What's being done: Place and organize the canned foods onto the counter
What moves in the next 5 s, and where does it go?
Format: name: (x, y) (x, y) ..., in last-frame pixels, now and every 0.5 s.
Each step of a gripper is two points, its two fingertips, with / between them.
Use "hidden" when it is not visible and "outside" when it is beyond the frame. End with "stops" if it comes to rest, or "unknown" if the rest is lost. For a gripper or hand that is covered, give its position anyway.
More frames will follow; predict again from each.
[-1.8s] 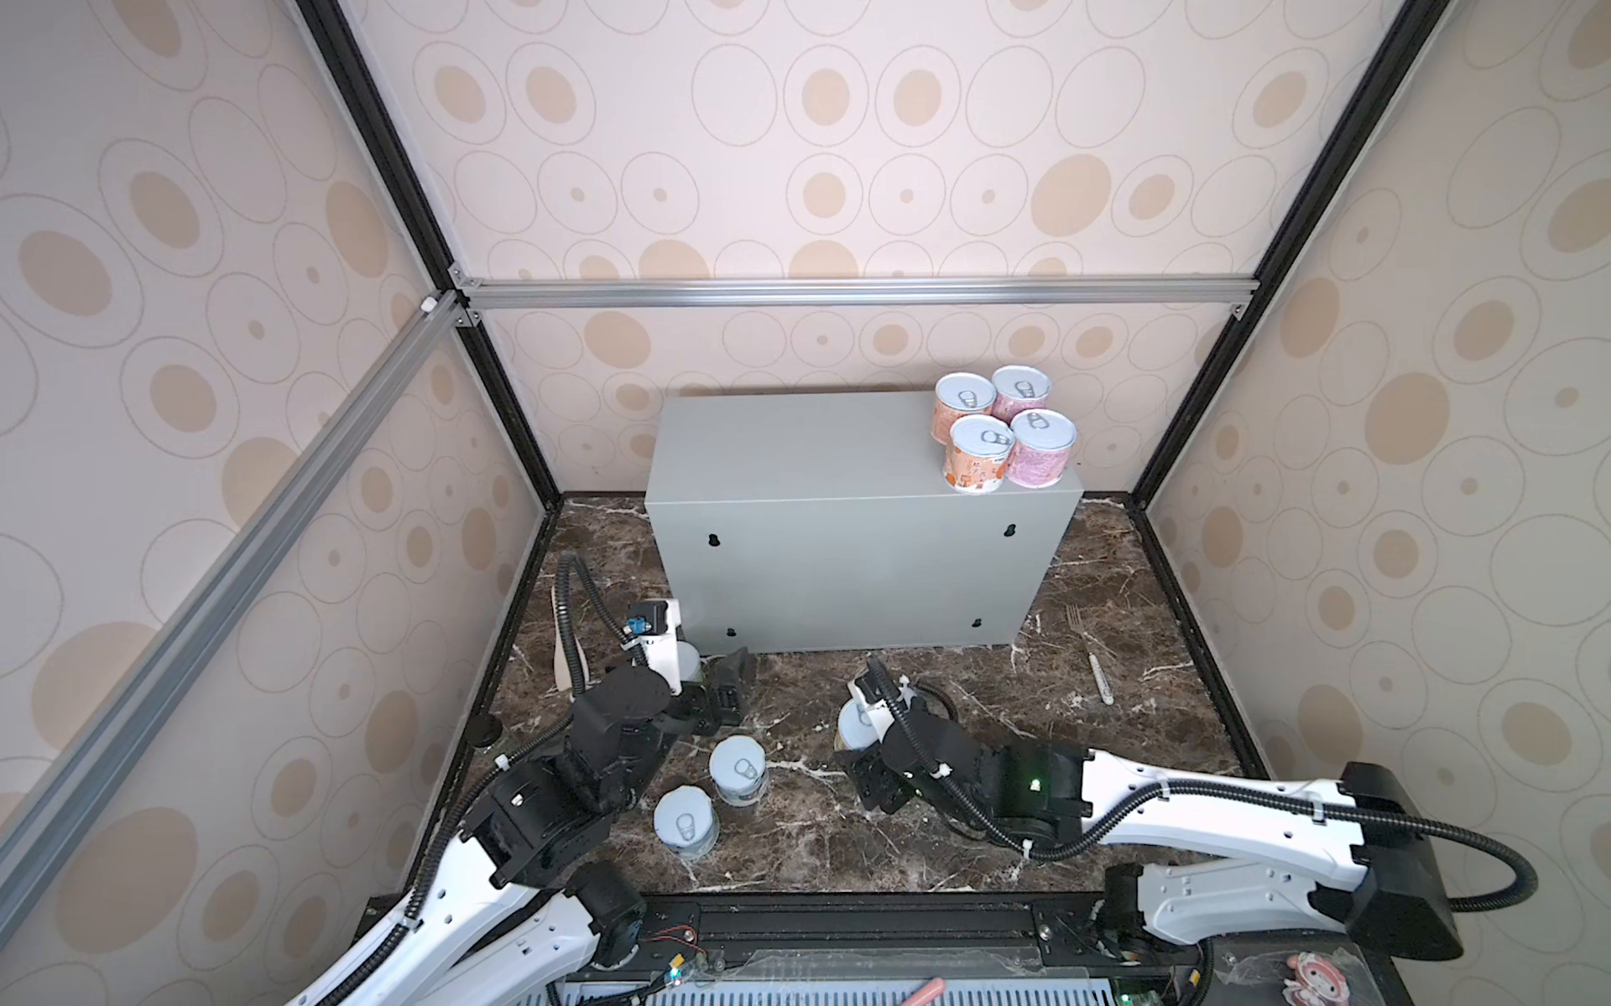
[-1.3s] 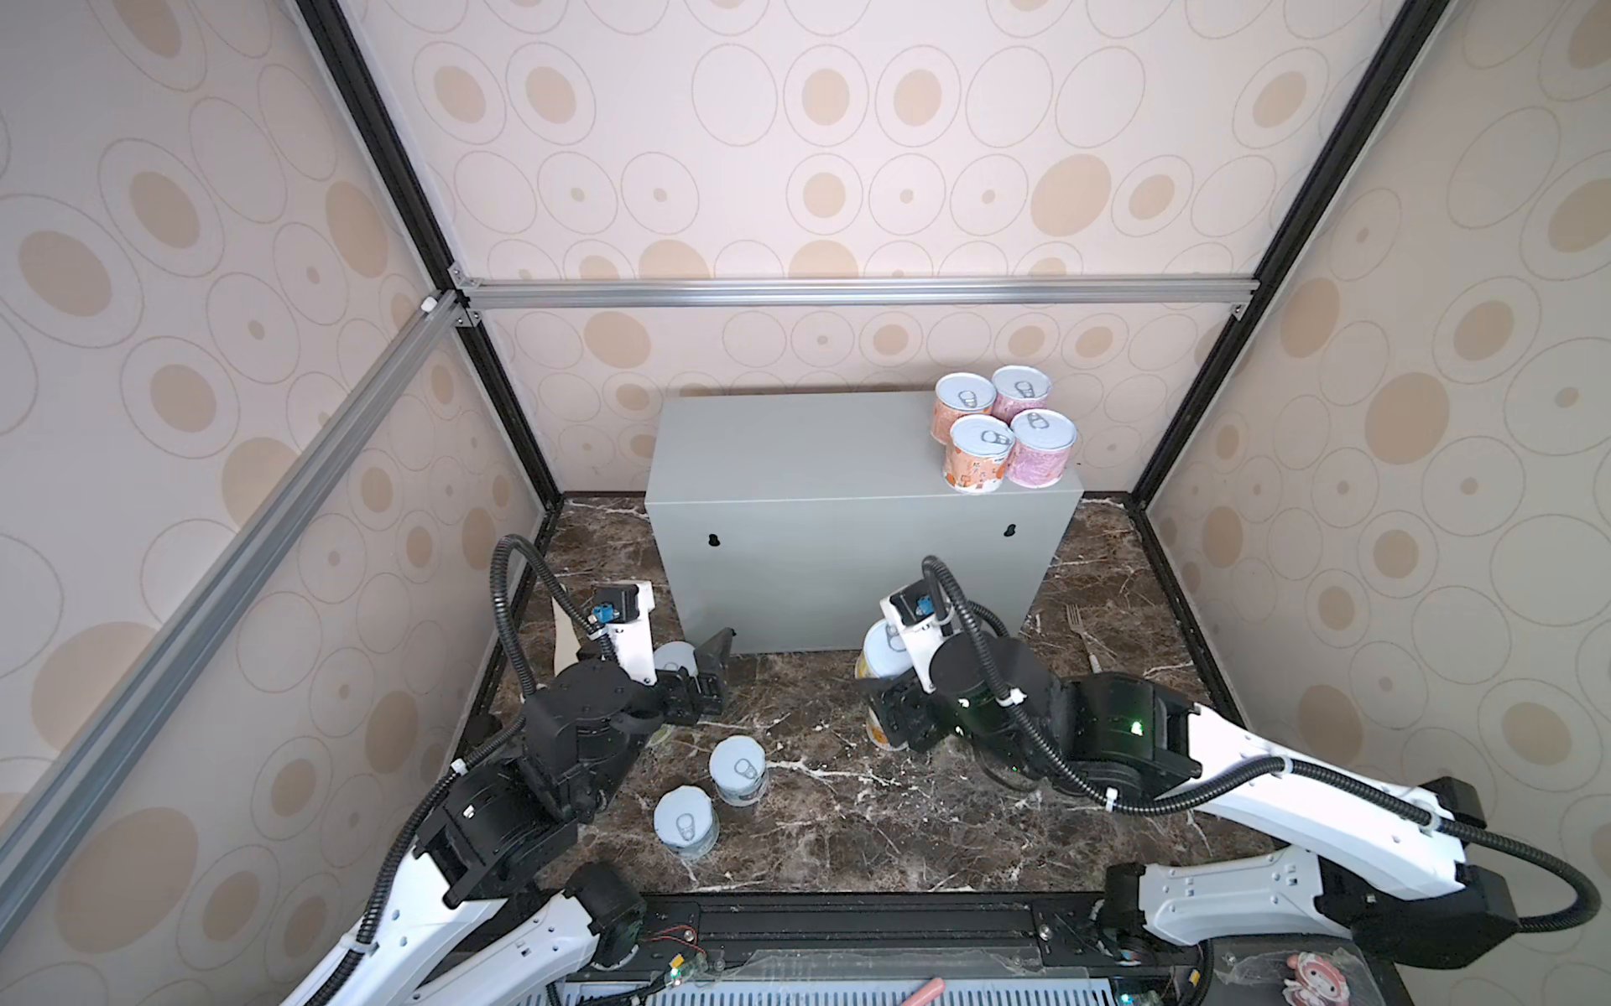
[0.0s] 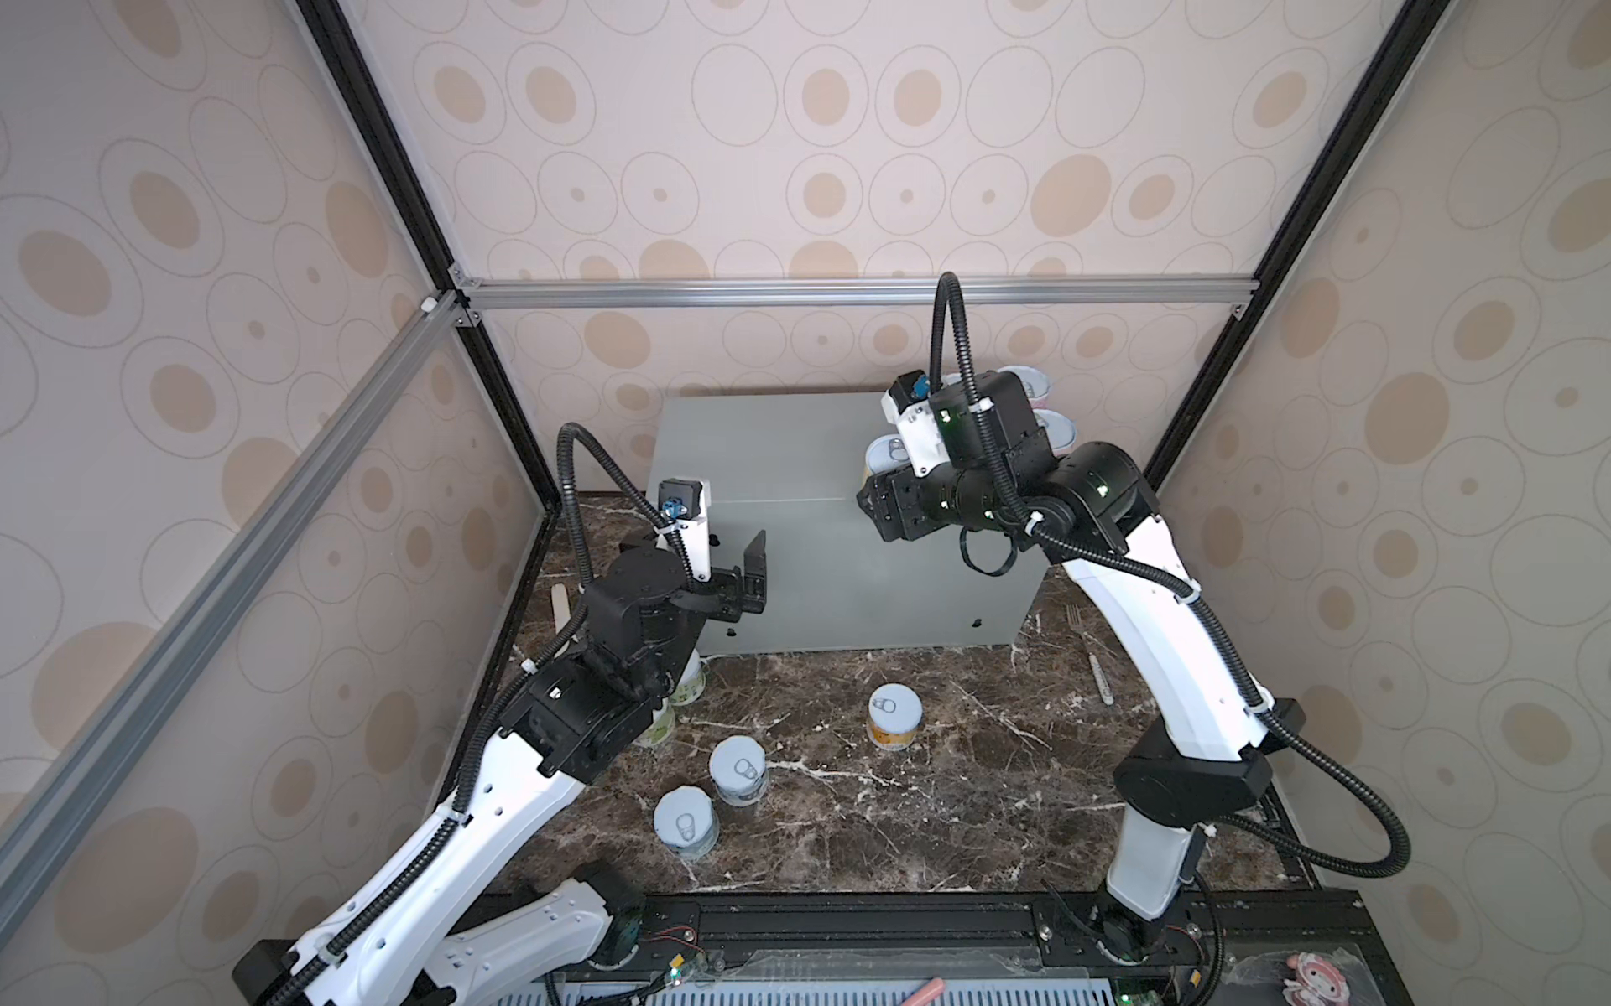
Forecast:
yellow can: (891, 470) (871, 468) (876, 448) (878, 445) (878, 445) (878, 445) (878, 445) (878, 445) (882, 444) (897, 435) (905, 419)
robot's left gripper: (677, 522)/(761, 535) (683, 515)/(766, 528) (691, 523)/(772, 537) (695, 523)/(774, 538) (707, 524)/(785, 543) (739, 511)/(806, 533) (794, 502)/(839, 523) (824, 468)/(868, 488) (849, 451)/(887, 469) (866, 446)/(902, 462) (876, 425)/(912, 439)
robot's right gripper: (857, 496)/(910, 475) (841, 488)/(891, 469) (845, 464)/(895, 448) (840, 457)/(899, 440) (836, 454)/(899, 435) (863, 423)/(933, 403) (933, 493)/(1005, 466) (973, 636)/(1030, 607) (936, 696)/(983, 670) (926, 697)/(971, 671) (923, 701)/(968, 675)

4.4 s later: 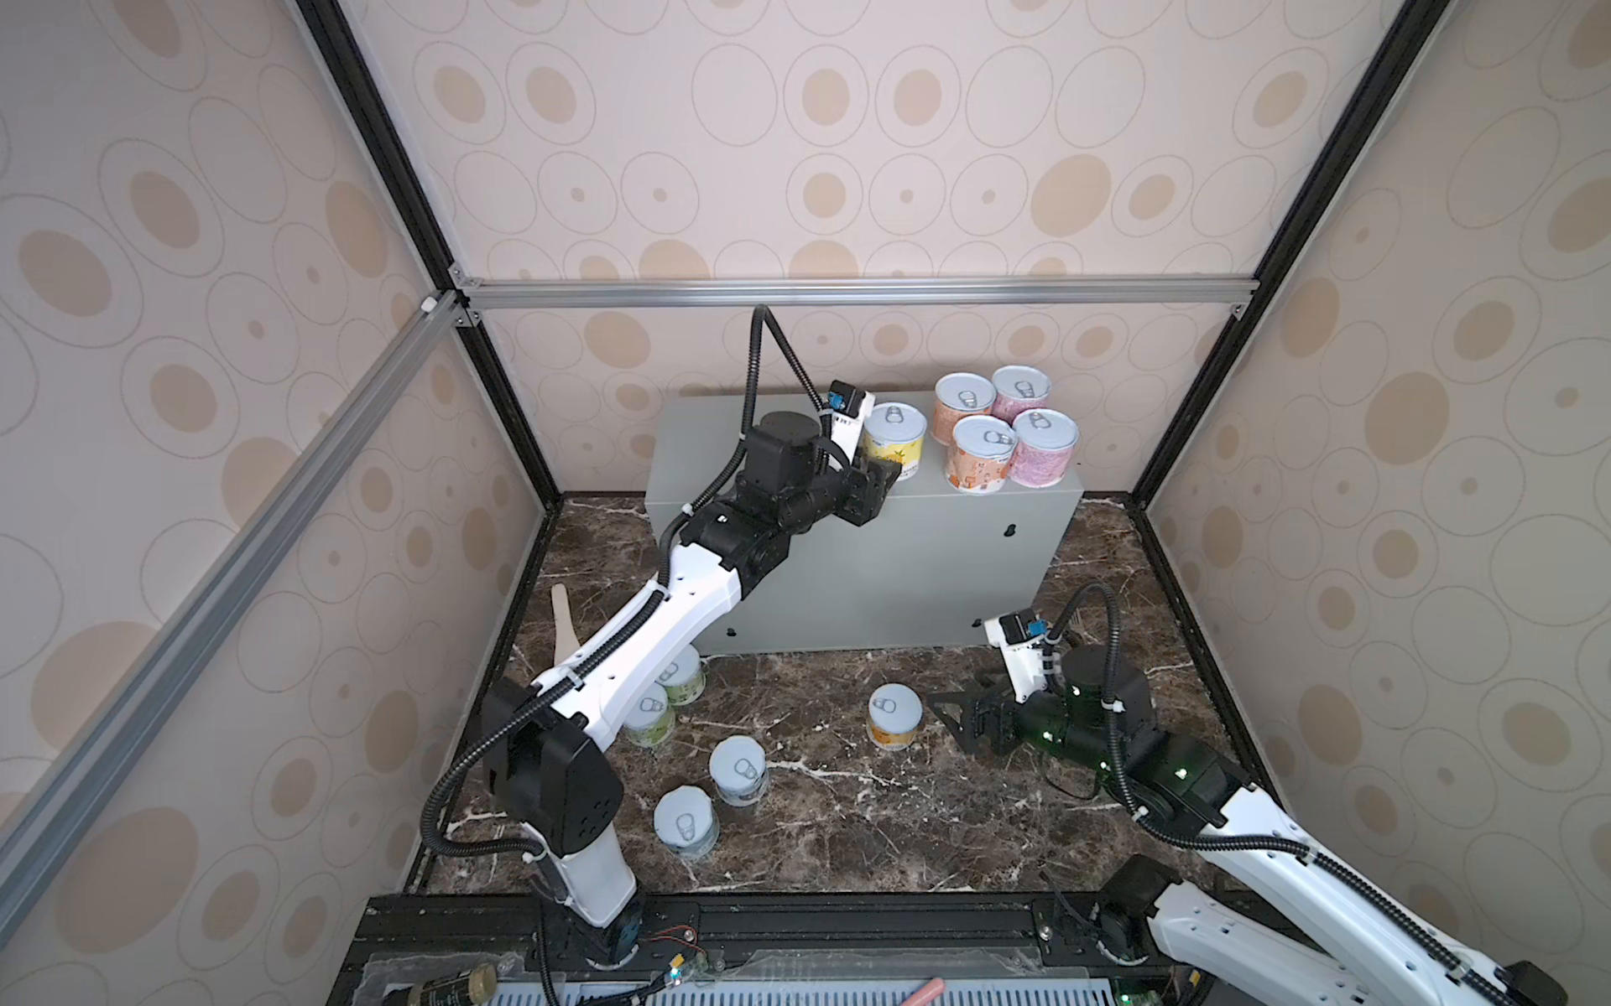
robot's left gripper: (862, 451)/(898, 467) (877, 428)/(913, 442) (873, 423)/(911, 437) (857, 424)/(912, 444) (823, 426)/(890, 451) (785, 472)/(855, 498) (750, 578)/(815, 603) (740, 649)/(801, 665) (740, 679)/(798, 687) (741, 672)/(799, 677) (731, 685)/(788, 688)
robot's right gripper: (928, 698)/(973, 673) (924, 701)/(968, 675) (921, 701)/(967, 675) (922, 706)/(969, 680) (926, 719)/(976, 693) (924, 731)/(975, 703) (917, 735)/(969, 710) (919, 750)/(971, 728) (903, 751)/(952, 727) (887, 745)/(934, 720) (866, 735)/(911, 710)

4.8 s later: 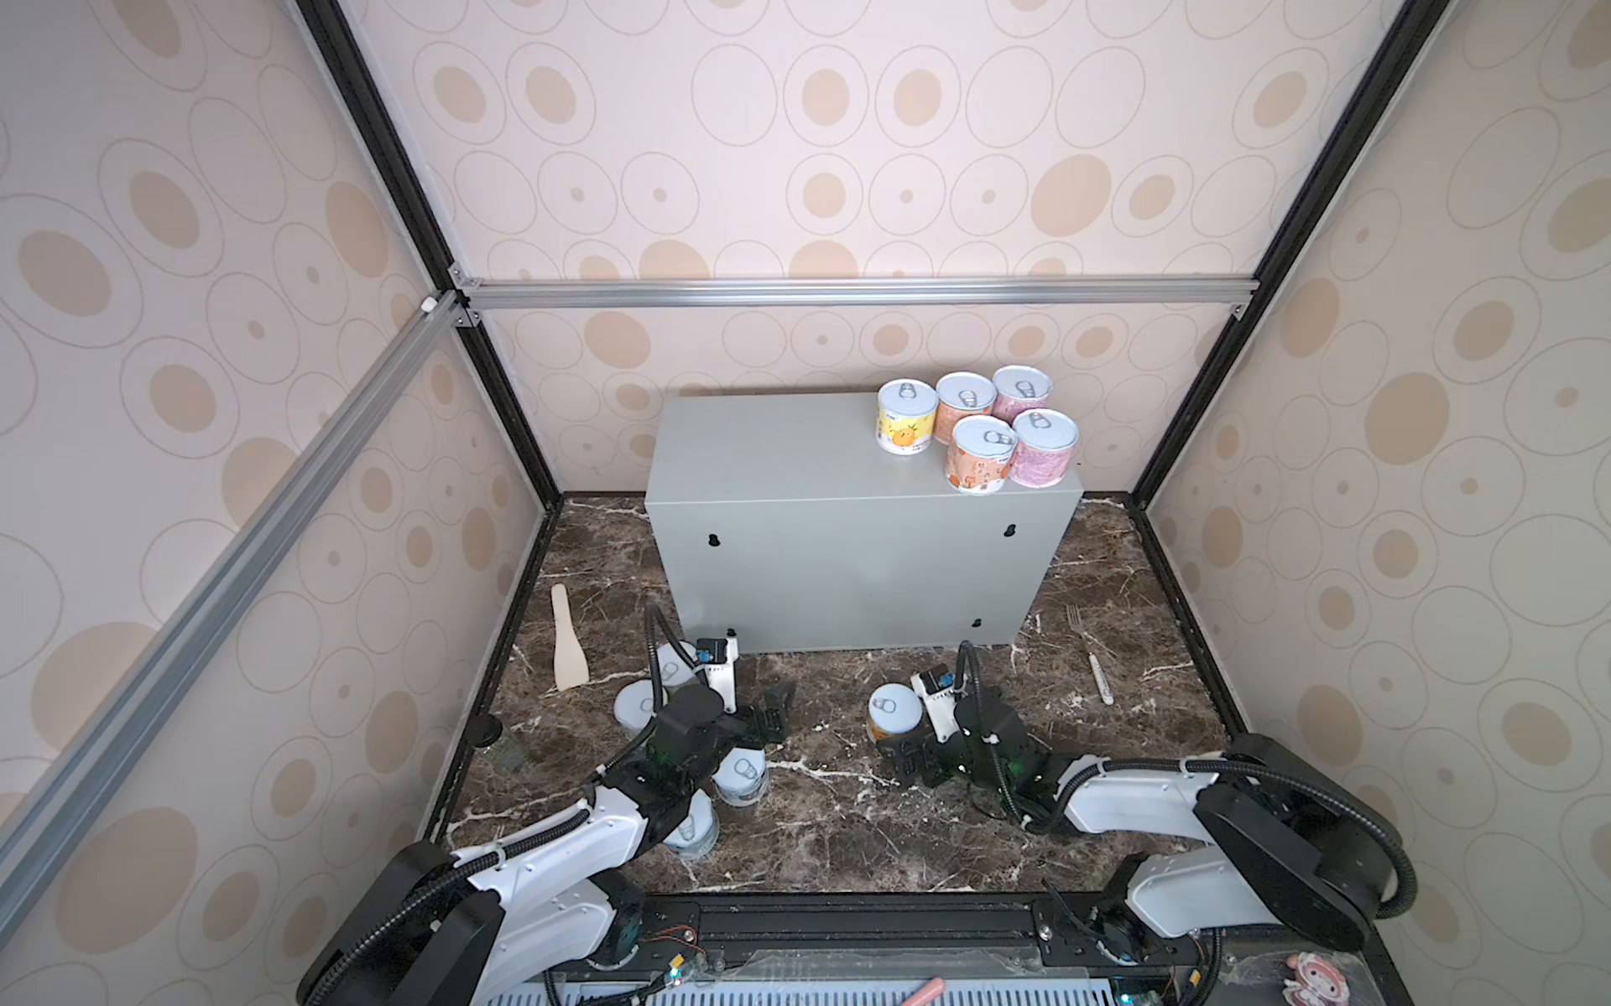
yellow-orange can: (894, 714) (890, 712) (887, 709) (885, 706) (899, 682) (911, 626) (906, 558) (895, 495) (897, 464) stops
robot's left gripper: (734, 682)/(791, 686) (730, 690)/(787, 692) (732, 694)/(787, 696) (735, 683)/(789, 687) (734, 662)/(789, 668) (727, 622)/(789, 635) (727, 602)/(793, 618) (734, 548)/(804, 571) (745, 532)/(816, 554) stops
robot's right gripper: (877, 742)/(923, 716) (863, 728)/(904, 705) (862, 726)/(897, 706) (859, 723)/(895, 698) (873, 703)/(914, 677) (885, 645)/(934, 621) (873, 583)/(928, 561) (868, 517)/(925, 500) (864, 481)/(918, 469) (866, 463)/(918, 453) (853, 453)/(919, 441)

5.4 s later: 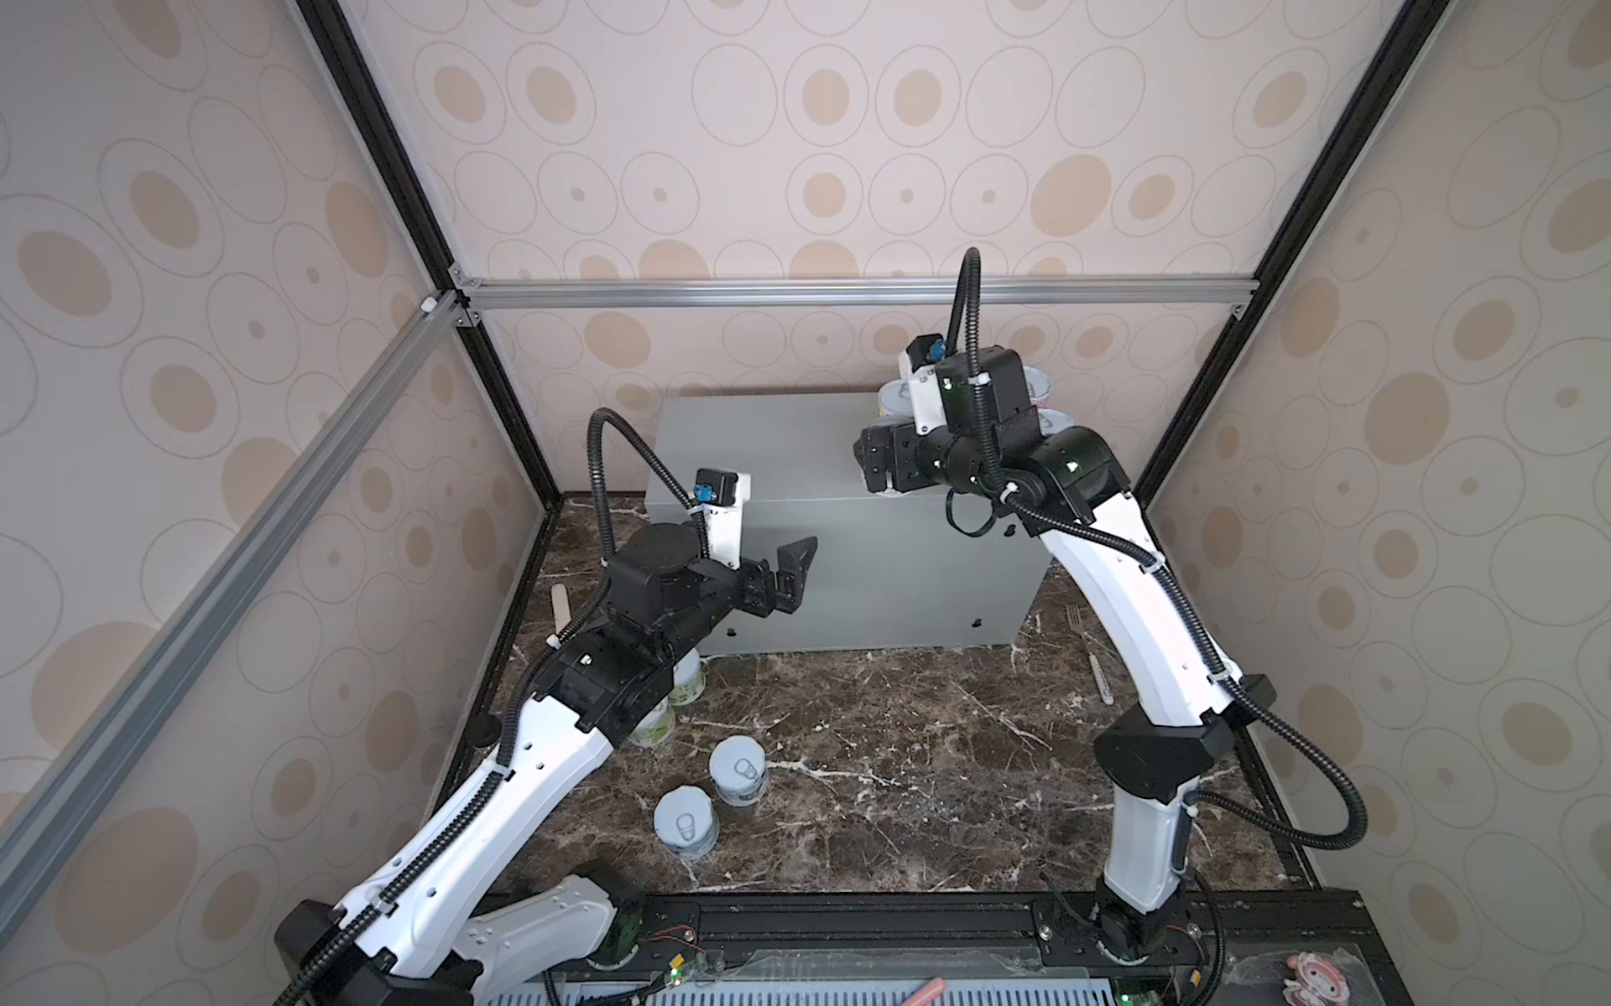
robot's left gripper: (741, 522)/(812, 542) (753, 493)/(820, 509) (785, 466)/(829, 478) (826, 461)/(862, 477) (854, 460)/(884, 478) (869, 454)/(896, 471) (880, 451)/(906, 467) (881, 446)/(913, 467) (853, 428)/(907, 462) (790, 479)/(854, 513) (696, 610)/(766, 631)
robot's right gripper: (855, 442)/(925, 428) (921, 465)/(995, 447) (954, 608)/(1016, 584) (926, 666)/(978, 639) (913, 678)/(963, 652) (911, 680)/(960, 653) (911, 679)/(961, 652) (914, 678)/(965, 651) (904, 708)/(952, 671) (888, 743)/(939, 695) (884, 770)/(936, 720)

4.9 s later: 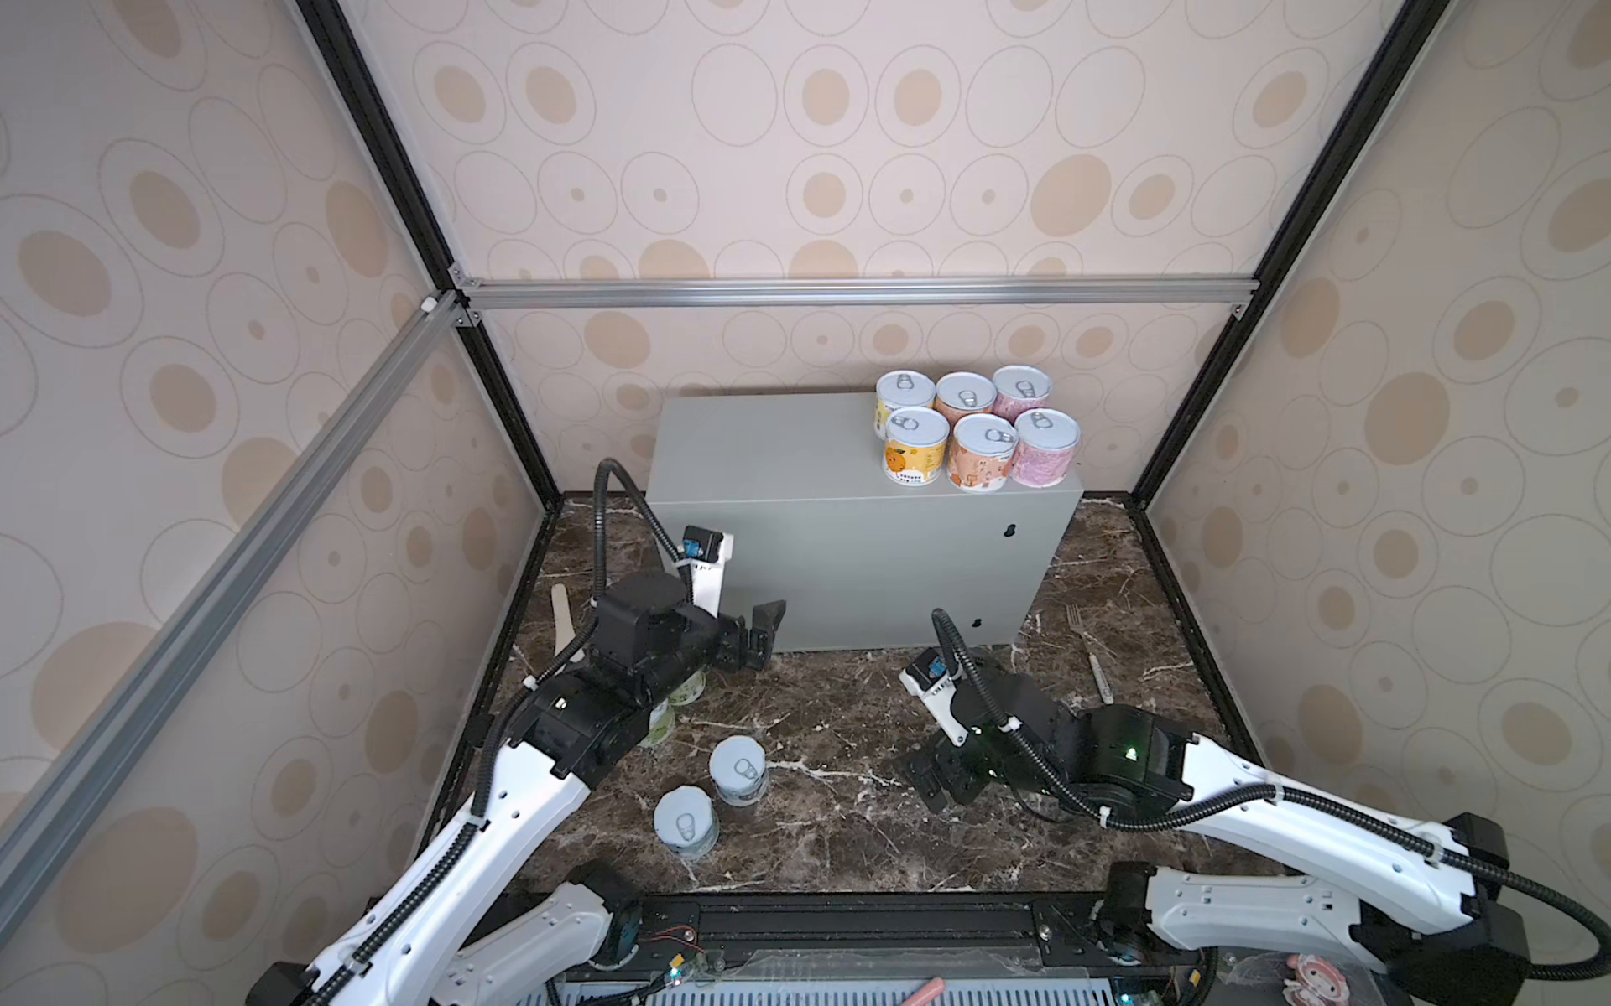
light blue can: (738, 770) (738, 770) (738, 770) (738, 770) (734, 766) (727, 757) (722, 750) (726, 745) (746, 744) (767, 723) (788, 675)
robot's left gripper: (714, 584)/(783, 606) (667, 649)/(739, 659) (644, 661)/(717, 657) (610, 663)/(680, 644) (591, 665)/(659, 639) (586, 668)/(652, 640) (594, 665)/(659, 639) (596, 661)/(661, 637) (596, 657)/(663, 633) (598, 654)/(664, 633) (610, 624)/(675, 610)
robot's right gripper: (886, 765)/(939, 714) (860, 792)/(912, 742) (796, 799)/(839, 745) (748, 803)/(785, 748) (732, 788)/(767, 738) (708, 779)/(739, 729) (696, 773)/(726, 725) (694, 760)/(718, 720) (716, 763)/(743, 725) (735, 750)/(768, 709) (753, 690)/(797, 649)

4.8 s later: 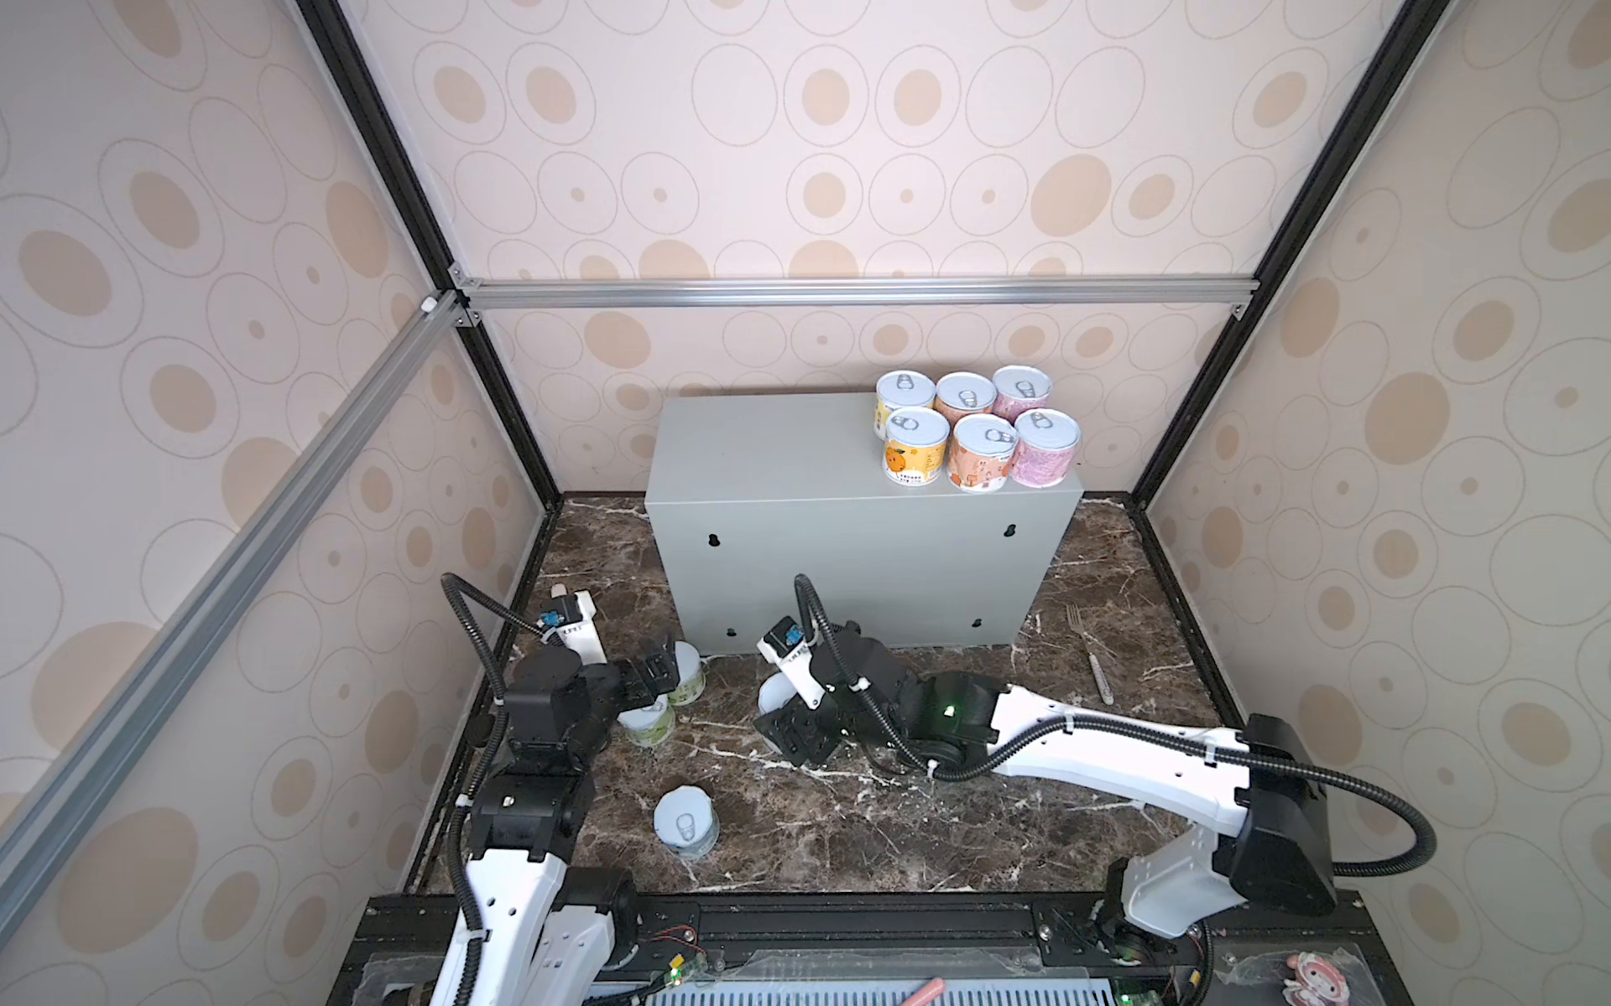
light blue can: (785, 707) (792, 627) (805, 539) (812, 507) (817, 476) (823, 453) stops
robot's left gripper: (606, 646)/(671, 629) (601, 581)/(670, 569) (612, 549)/(679, 538) (627, 532)/(690, 521) (645, 519)/(708, 511) (662, 524)/(727, 518) (669, 530)/(734, 525) (688, 512)/(755, 516) (720, 491)/(783, 504) (744, 470)/(794, 484) (772, 473)/(815, 488)
robot's right gripper: (750, 723)/(789, 682) (755, 645)/(803, 602) (755, 549)/(806, 512) (772, 521)/(822, 488) (783, 472)/(833, 446) (785, 446)/(834, 421) (783, 441)/(835, 414) (778, 438)/(836, 406) (825, 424)/(891, 388) (906, 573)/(965, 540) (895, 694)/(940, 665)

